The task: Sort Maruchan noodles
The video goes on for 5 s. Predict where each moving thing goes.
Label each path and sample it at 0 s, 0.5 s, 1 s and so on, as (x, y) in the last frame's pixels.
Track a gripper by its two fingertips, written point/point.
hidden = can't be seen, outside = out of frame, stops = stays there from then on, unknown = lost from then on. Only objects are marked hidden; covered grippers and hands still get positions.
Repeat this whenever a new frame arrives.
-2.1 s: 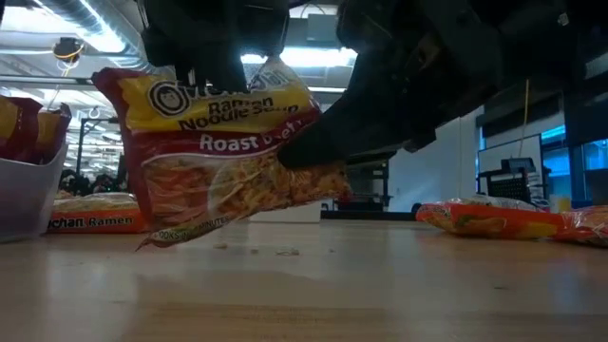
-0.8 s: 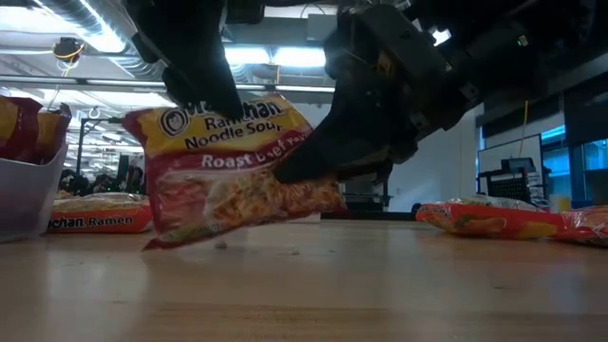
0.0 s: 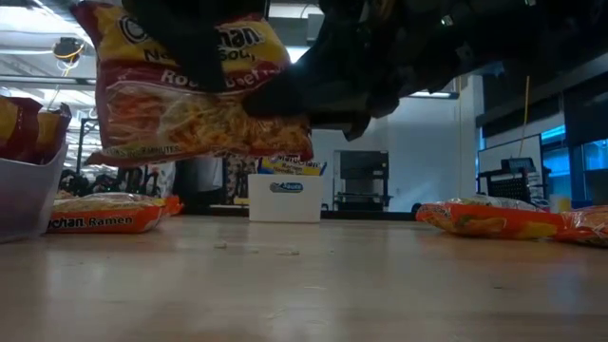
dark red roast beef ramen packet: (195, 84) (194, 85) (153, 36) (32, 20) hidden hidden hidden hidden hidden hidden (3, 119)
robot's left gripper: (220, 141)/(216, 93) (218, 133)/(214, 102) (191, 100)/(172, 64) outside outside outside outside outside outside outside outside
robot's right gripper: (243, 95)/(246, 102) (242, 93)/(247, 104) (367, 66)/(348, 93) (353, 63)/(347, 85) (341, 33)/(338, 67) (336, 20)/(334, 59) (336, 20)/(334, 59) (335, 17)/(333, 57) (333, 12)/(332, 54) (332, 9)/(331, 52) (332, 7)/(331, 50)

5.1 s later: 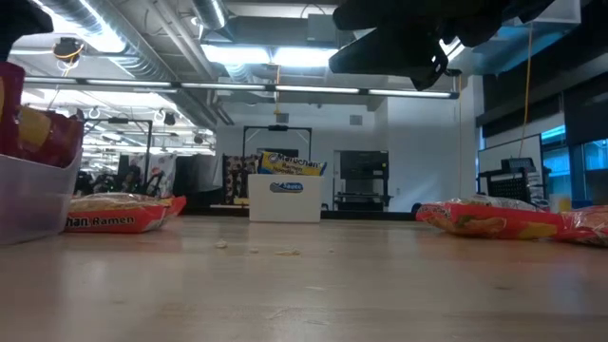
dark red roast beef ramen packet: hidden hidden hidden hidden hidden (93, 201) (166, 204) (249, 212) (275, 215) (295, 218) (296, 216)
orange-red Maruchan ramen packet: (112, 213) (113, 213) (113, 213) (113, 213) (113, 213) (113, 213) (118, 214) (128, 216) stops
robot's left gripper: outside (8, 40)/outside (137, 39)/(137, 23) (154, 95)/(167, 103) (109, 160)/(125, 172) (107, 188)/(120, 203) (168, 205)/(185, 209) (240, 217)/(258, 211) (309, 170)/(324, 144) (263, 173)/(282, 161) (250, 223)/(270, 210)
robot's right gripper: (332, 6)/(331, 50) (330, 12)/(330, 50) (286, 90)/(289, 98) (300, 142)/(300, 147) (312, 162)/(311, 167) (313, 173)/(313, 176) (329, 148)/(328, 147) (338, 130)/(337, 132) (350, 147)/(349, 149) (335, 188)/(339, 183) (325, 211)/(330, 202)

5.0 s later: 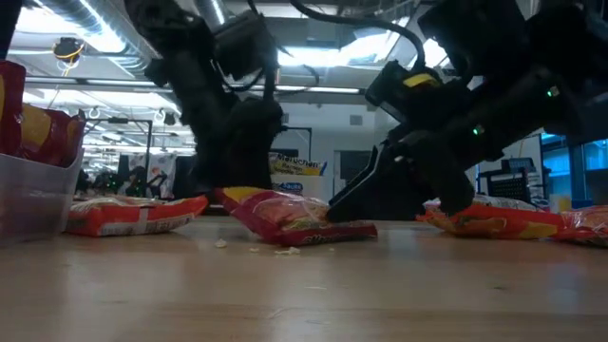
dark red roast beef ramen packet: (295, 218) (299, 199) (296, 198) (293, 199) (290, 199) (286, 201) (286, 203) (285, 195) (270, 123) hidden hidden
robot's left gripper: (253, 219)/(273, 206) (278, 217)/(299, 188) (286, 212)/(308, 183) (284, 213)/(313, 177) (296, 206)/(330, 159) (272, 231)/(311, 193) (288, 237)/(320, 204) (300, 226)/(314, 211) (286, 149)/(294, 130) outside outside
robot's right gripper: (325, 209)/(330, 201) (325, 233)/(330, 220) (326, 235)/(331, 221) (326, 236)/(331, 222) (326, 236)/(331, 222) (326, 235)/(331, 221) (324, 233)/(329, 219) (322, 225)/(327, 213) (342, 114)/(342, 112) (341, 93)/(345, 107) (307, 84)/(307, 117)

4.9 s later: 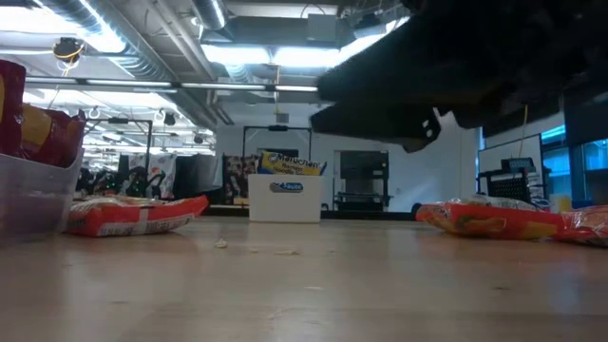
orange chicken ramen packet: (491, 219) (491, 219) (491, 219) (491, 219) (491, 219) (491, 219) (491, 219) (491, 219) (486, 219) (472, 220) (458, 222)
dark red and yellow ramen packet: (41, 161) (41, 161) (40, 161) (38, 160) (35, 160) (31, 159) stops
robot's left gripper: outside outside outside outside outside outside outside outside outside (284, 103)/(286, 89) (294, 123)/(301, 118)
robot's right gripper: (313, 78)/(312, 112) (298, 110)/(301, 136) (301, 120)/(304, 143) (301, 120)/(304, 143) (301, 120)/(303, 143) (301, 119)/(303, 143) (301, 119)/(303, 143) (299, 111)/(303, 141) (384, 65)/(387, 89) (470, 172)/(481, 169) (451, 203)/(455, 207)

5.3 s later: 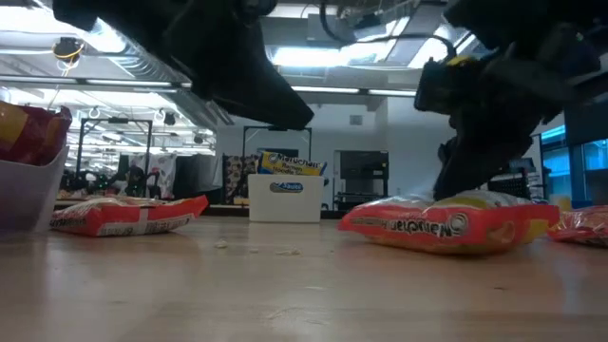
orange chicken ramen packet: (449, 222) (441, 223) (432, 224) (427, 223) (433, 220) (429, 215) (429, 201) (439, 175) (450, 150) (449, 144) (452, 143)
robot's left gripper: (305, 124)/(311, 118) (339, 178)/(346, 175) (356, 175)/(371, 169) (365, 244)/(383, 235) (365, 252)/(382, 245) (366, 251)/(383, 243) (357, 209)/(372, 198) (329, 104)/(332, 80) (348, 80)/(349, 34) (401, 114)/(425, 93) (415, 143)/(440, 133)
robot's right gripper: (446, 203)/(439, 213) (525, 125)/(496, 153) (581, 167)/(513, 165) (514, 224)/(469, 190) (517, 234)/(466, 189) (472, 235)/(439, 189) (450, 172)/(449, 170) (465, 67)/(465, 68) (454, 66)/(454, 66) (445, 73)/(445, 73) (438, 59)/(438, 59)

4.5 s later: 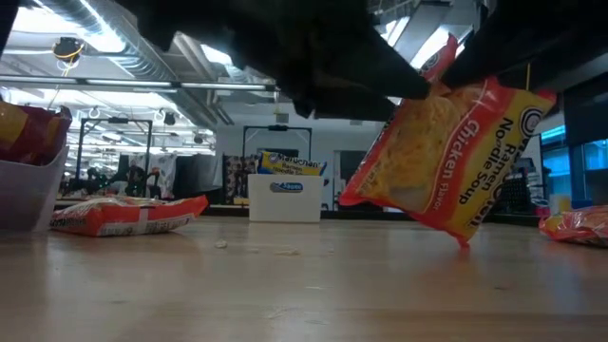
orange chicken ramen packet: (449, 144) (452, 143) (439, 100) (389, 33) (360, 1) (363, 4) (373, 8) (410, 9) (439, 10) hidden hidden
robot's left gripper: (401, 114)/(425, 93) (415, 143)/(440, 133) (426, 127)/(434, 121) (356, 41)/(357, 29) outside (340, 5)/outside (341, 9)/outside (340, 17)/outside (283, 79)/(279, 57) (279, 72)/(272, 47) (283, 73)/(276, 50)
robot's right gripper: (445, 73)/(445, 73) (438, 59)/(438, 59) (455, 39)/(450, 48) outside/(484, 32) outside outside outside outside outside outside outside

